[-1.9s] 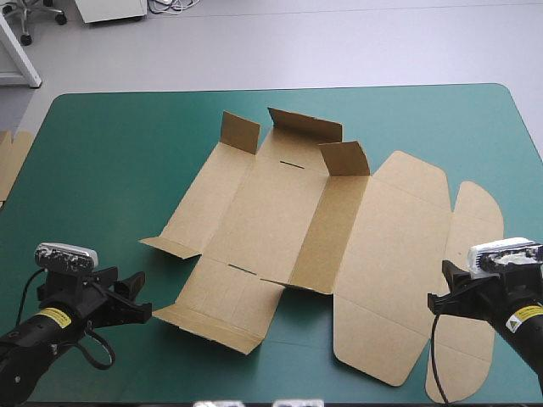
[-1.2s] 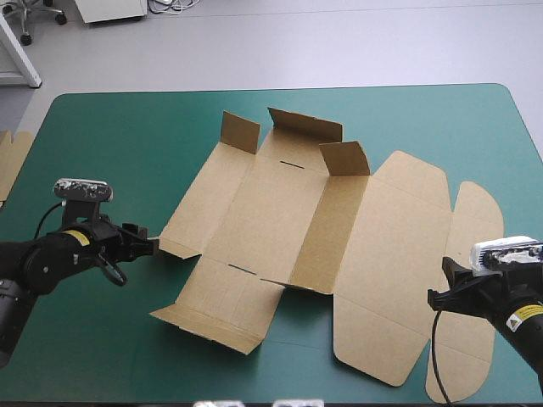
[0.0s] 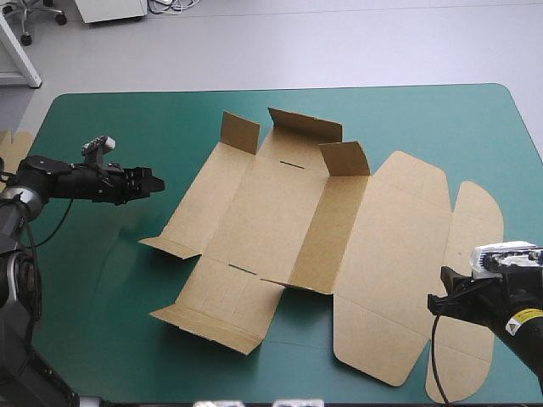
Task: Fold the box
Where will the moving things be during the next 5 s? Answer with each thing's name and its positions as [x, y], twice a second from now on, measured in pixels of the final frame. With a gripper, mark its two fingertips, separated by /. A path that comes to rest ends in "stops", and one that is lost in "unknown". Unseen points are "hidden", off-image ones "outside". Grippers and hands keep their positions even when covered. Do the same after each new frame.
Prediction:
brown cardboard box: [329, 252] [329, 252] [329, 252] [334, 254] [346, 257] [353, 259] [354, 259] [356, 259] [338, 248] [299, 254] [250, 270]
left gripper: [164, 183]/[150, 193] [182, 189]/[169, 199] [190, 189]/[178, 200] [199, 200]/[187, 209] [210, 205]/[201, 211] [221, 204]/[217, 207] [228, 208]/[224, 211] [234, 211]/[232, 215] [223, 191]/[220, 194] [198, 179]/[194, 182] [210, 168]/[205, 169]

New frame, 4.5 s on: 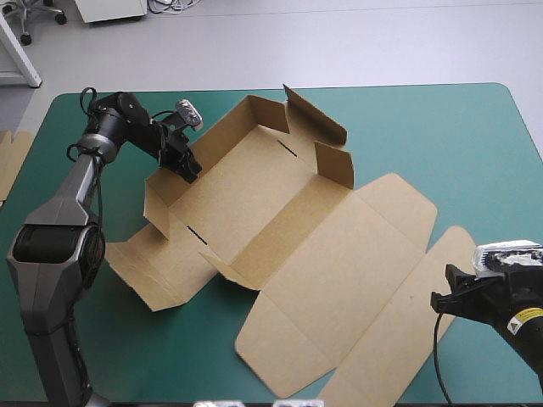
brown cardboard box: [295, 254] [245, 271] [242, 272] [266, 285] [271, 290] [272, 290] [279, 286] [285, 276] [277, 270] stops
left gripper: [195, 178]/[192, 181] [211, 167]/[207, 168] [213, 169]/[209, 169] [237, 188]/[233, 189] [245, 180]/[242, 185] [247, 179]/[245, 184] [253, 170]/[251, 176] [261, 155]/[259, 161] [255, 150]/[254, 157] stops
right gripper: [448, 265]/[476, 265] [446, 265]/[474, 265] [446, 266]/[474, 266] [452, 260]/[478, 261] [461, 225]/[482, 227] [447, 159]/[460, 162] [436, 117]/[442, 123] [431, 108]/[434, 113] [415, 109]/[417, 114] [397, 123]/[398, 128] [391, 137]/[392, 142]

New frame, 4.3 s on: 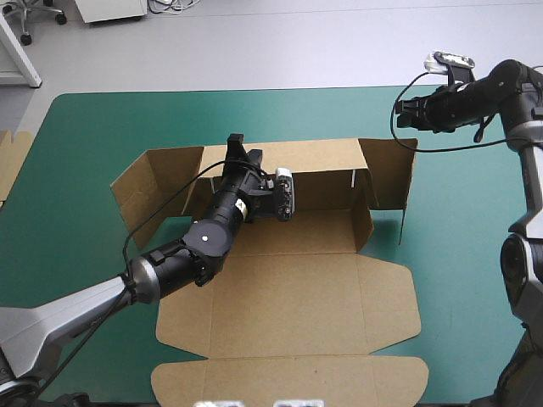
right gripper: [399, 118]/[400, 123] [393, 132]/[394, 137] [387, 146]/[388, 151] [381, 161]/[382, 166] [372, 177]/[373, 182] [368, 186]/[369, 191] [364, 197]/[366, 202] [354, 202]/[356, 208] [346, 201]/[348, 206] [341, 194]/[344, 199] [341, 184]/[344, 189]

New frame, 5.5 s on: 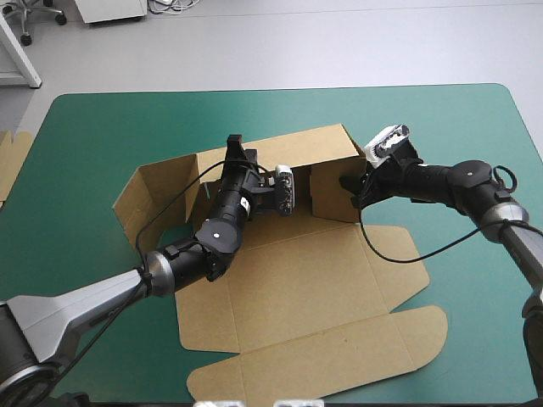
brown cardboard box: [284, 261] [282, 262] [279, 262] [284, 264] [297, 268] [299, 268] [307, 270] [318, 270] [316, 267] stops
left gripper: [251, 150]/[250, 157] [254, 145]/[253, 153] [262, 134]/[259, 153] [290, 121]/[281, 161] [315, 108]/[305, 154] [285, 72]/[289, 117] [176, 27]/[208, 67] [82, 47]/[129, 75] [32, 72]/[85, 87] [52, 122]/[90, 138] [81, 156]/[106, 175]
right gripper: [339, 179]/[341, 184] [340, 169]/[344, 174] [341, 162]/[347, 167] [339, 159]/[348, 164] [338, 155]/[346, 159] [344, 156]/[352, 159] [360, 157]/[368, 159] [366, 156]/[374, 157] [366, 154]/[373, 155] [366, 153]/[373, 154] [364, 162]/[375, 162]

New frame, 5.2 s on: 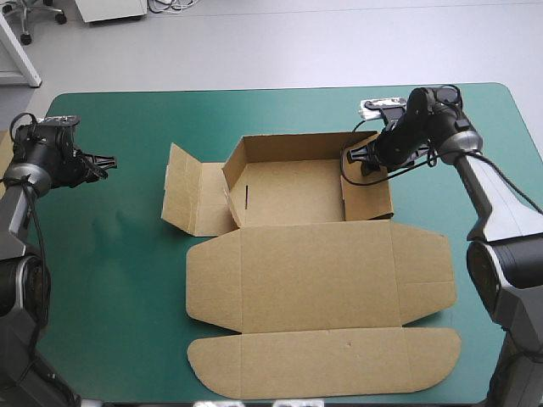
brown cardboard box: [315, 267] [315, 264] [315, 264] [315, 264] [315, 263] [314, 262] [314, 257] [317, 229] [321, 188] [323, 200] [330, 201]
left gripper: [82, 158]/[107, 176] [81, 157]/[105, 176] [78, 164]/[100, 183] [74, 172]/[96, 191] [71, 178]/[92, 198] [71, 179]/[92, 199] [71, 180]/[93, 199] [76, 177]/[96, 195] [102, 162]/[115, 179] [166, 143]/[170, 151] [207, 129]/[207, 135]
right gripper: [362, 170]/[378, 169] [381, 147]/[401, 150] [375, 160]/[397, 161] [369, 173]/[392, 173] [364, 182]/[387, 181] [366, 178]/[380, 177] [369, 170]/[376, 170] [382, 146]/[389, 146] [409, 115]/[417, 115] stops

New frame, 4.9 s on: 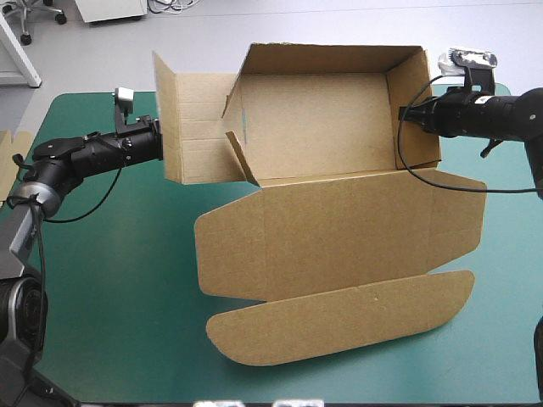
brown cardboard box: [326, 201] [341, 202] [347, 205] [335, 221] [335, 226] [331, 225] [325, 224] [319, 222] [317, 224] stops
left gripper: [201, 130]/[201, 135] [223, 129]/[223, 134] [239, 128]/[239, 134] [245, 130]/[245, 136] [257, 132]/[257, 138] [259, 130]/[258, 135] [257, 127]/[254, 132] [256, 124]/[250, 128] [258, 127]/[248, 127] [261, 130]/[245, 127] [258, 136]/[249, 133]
right gripper: [409, 118]/[417, 118] [415, 120]/[423, 120] [415, 125]/[423, 125] [394, 139]/[402, 139] [391, 143]/[399, 143] [390, 144]/[398, 144] [387, 144]/[395, 144] [385, 144]/[393, 144] [383, 145]/[391, 145] stops

